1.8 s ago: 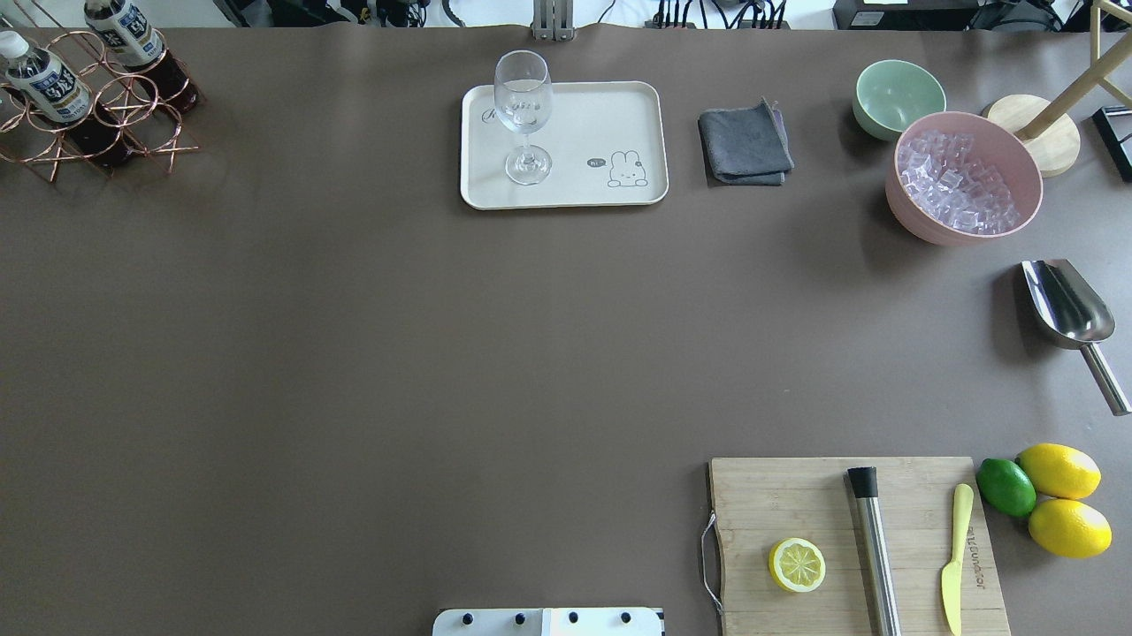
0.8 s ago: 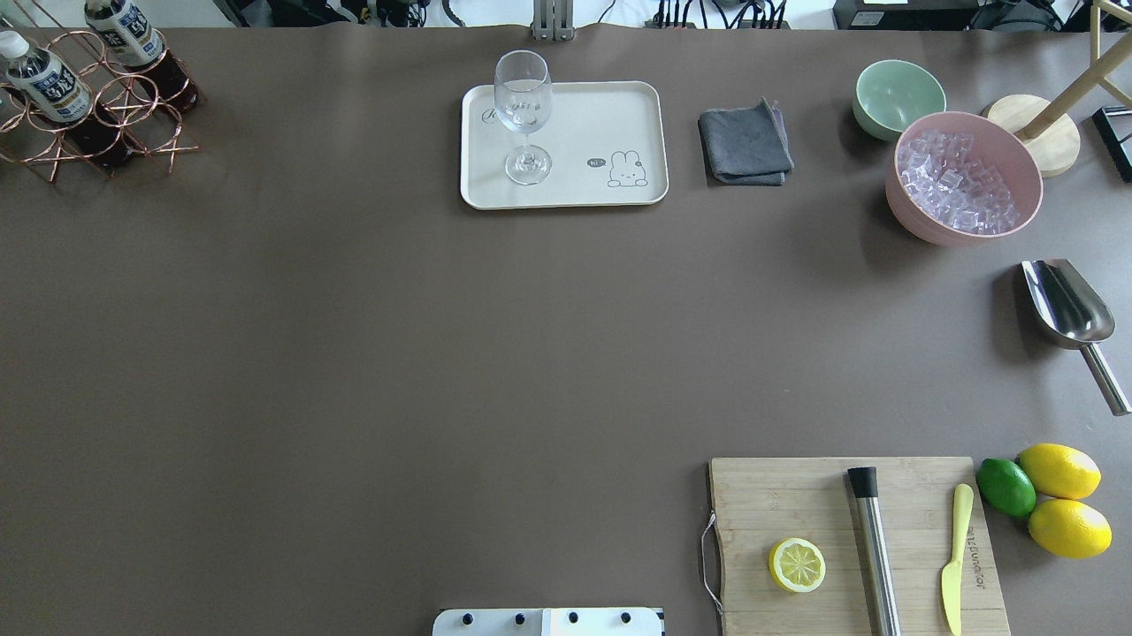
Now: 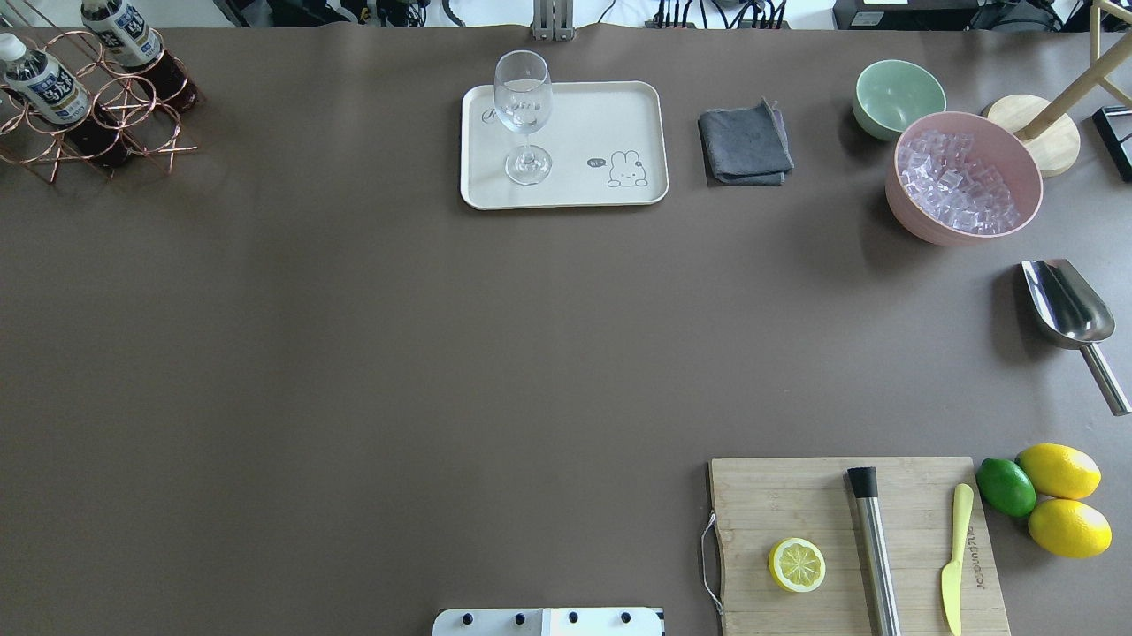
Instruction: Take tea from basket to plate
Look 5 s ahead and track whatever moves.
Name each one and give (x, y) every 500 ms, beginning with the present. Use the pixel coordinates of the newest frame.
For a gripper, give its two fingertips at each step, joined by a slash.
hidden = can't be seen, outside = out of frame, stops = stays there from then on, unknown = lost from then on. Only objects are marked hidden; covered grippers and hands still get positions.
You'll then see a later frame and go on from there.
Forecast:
copper wire basket: (80, 106) (68, 96) (115, 121) (286, 175) (387, 229) (432, 283) (484, 334) (539, 334) (553, 355) (561, 351) (562, 375)
tea bottle with white cap: (140, 51) (128, 44) (182, 59) (357, 106) (462, 162) (510, 220) (562, 274) (609, 280) (621, 309) (631, 299) (631, 328)
tea bottle with white cap: (65, 104) (44, 94) (94, 121) (277, 183) (386, 244) (434, 300) (486, 352) (538, 361) (550, 384) (561, 376) (560, 402)
tea bottle with white cap: hidden hidden (21, 78) (193, 128) (299, 181) (346, 233) (396, 282) (451, 290) (469, 313) (482, 303) (482, 328)
robot's left gripper: outside outside outside (173, 31)/(174, 11) (297, 103)/(298, 81) (375, 169)/(375, 147) (459, 225)/(459, 204) (505, 274)/(506, 253) (535, 277)/(534, 257) (540, 288)/(541, 268) (544, 292)/(544, 272)
robot's right gripper: outside outside outside outside outside outside outside outside outside outside (993, 192)/(1037, 166)

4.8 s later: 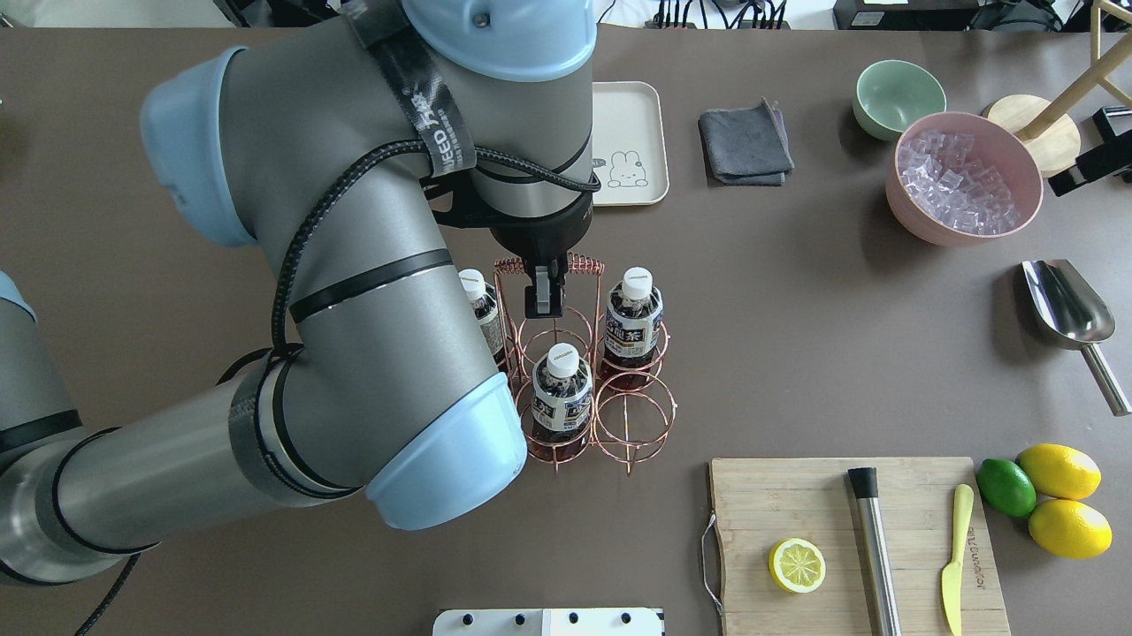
tea bottle with white cap: (631, 329) (630, 327) (630, 327) (631, 328) (631, 329) (631, 329) (631, 330) (631, 330) (632, 329) (637, 313) (646, 278)
robot's right gripper: (1047, 192)/(1099, 175) (918, 184)/(950, 146) (836, 176)/(859, 126) (740, 196)/(754, 129) (679, 240)/(692, 172) (640, 286)/(654, 220) (619, 319)/(634, 256) (618, 321)/(630, 262) (615, 302)/(622, 271) (627, 273)/(633, 250) (639, 231)/(646, 207)

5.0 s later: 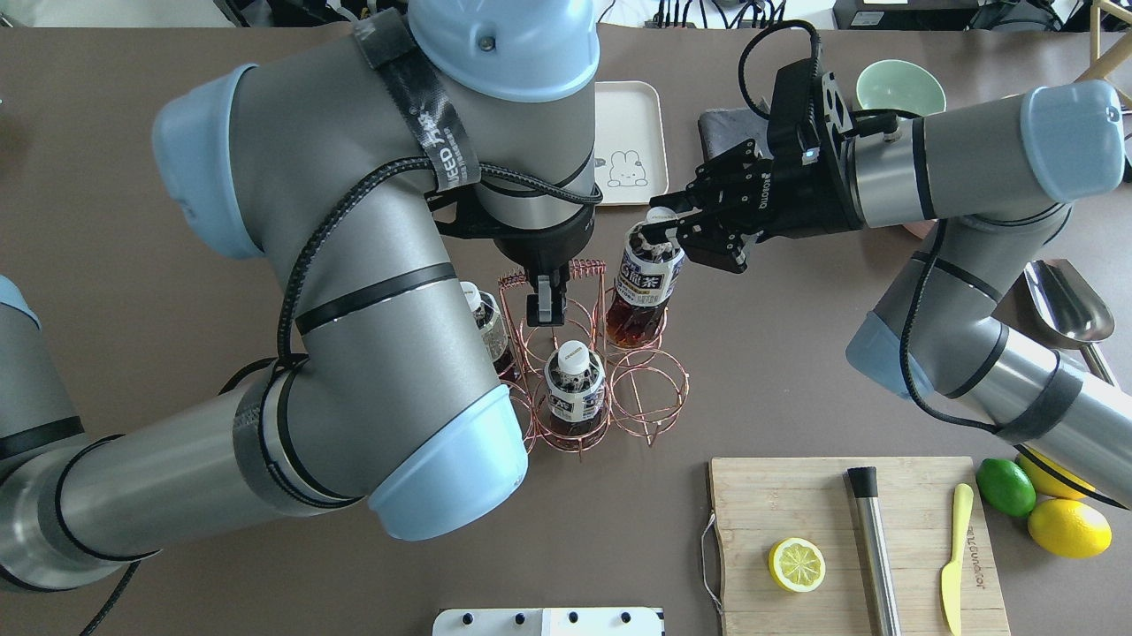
copper wire basket: (571, 367) (566, 373) (560, 359) (498, 300) (397, 219) (247, 153) (161, 104) (148, 81) (114, 79) (96, 82) (107, 96)
tea bottle with white cap: (646, 281) (669, 193) (688, 106) (670, 81) (637, 96) (628, 109) (634, 105) stops
tea bottle with white cap: (573, 392) (566, 401) (560, 388) (498, 326) (392, 235) (235, 157) (143, 106) (121, 83) (83, 80) (61, 82) (69, 96)
tea bottle with white cap: (485, 332) (483, 332) (476, 321) (413, 257) (308, 163) (160, 82) (79, 31) (70, 15) (36, 17) (21, 22) (39, 33)
robot's left gripper: (547, 301)/(548, 282) (546, 302)/(547, 282) (539, 295)/(539, 275) (473, 223)/(472, 202) (313, 85)/(314, 63) outside outside outside outside outside outside
robot's right gripper: (639, 233)/(645, 209) (662, 134)/(671, 111) (694, 35)/(706, 14) (661, 7)/outside (619, 58)/(634, 40) (613, 68)/(628, 50) (615, 66)/(631, 46) (622, 58)/(657, 14) (650, 48)/outside (720, 38)/outside (817, 28)/outside

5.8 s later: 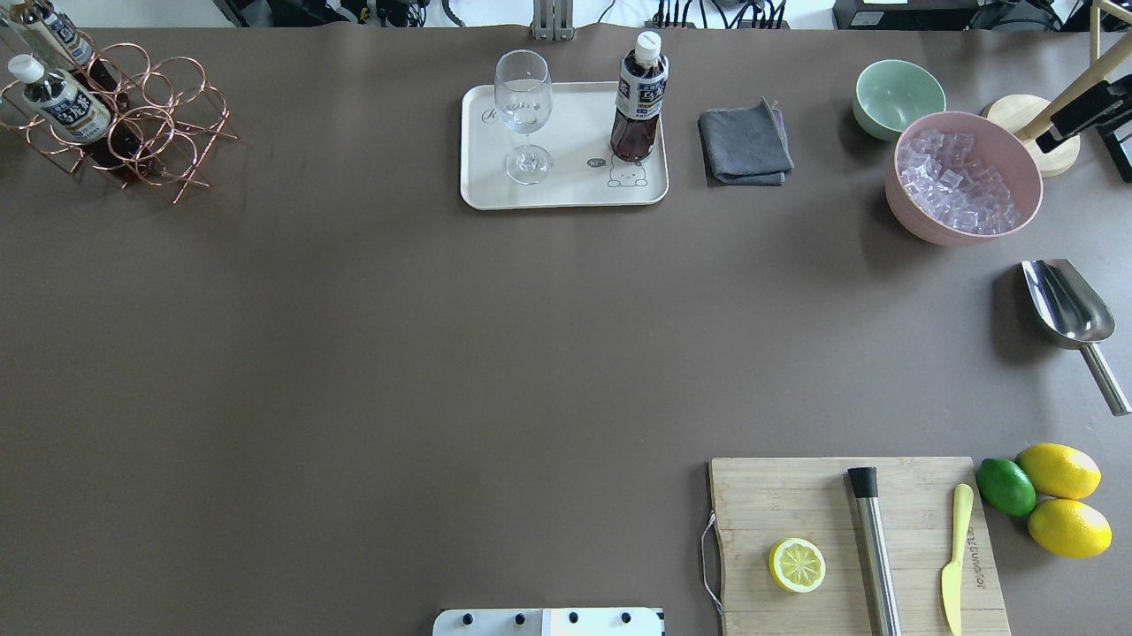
robot's right gripper: (1033, 152)/(1085, 137) (1038, 164)/(1093, 154) (1029, 181)/(1088, 171) (1079, 253)/outside outside outside outside outside outside outside outside

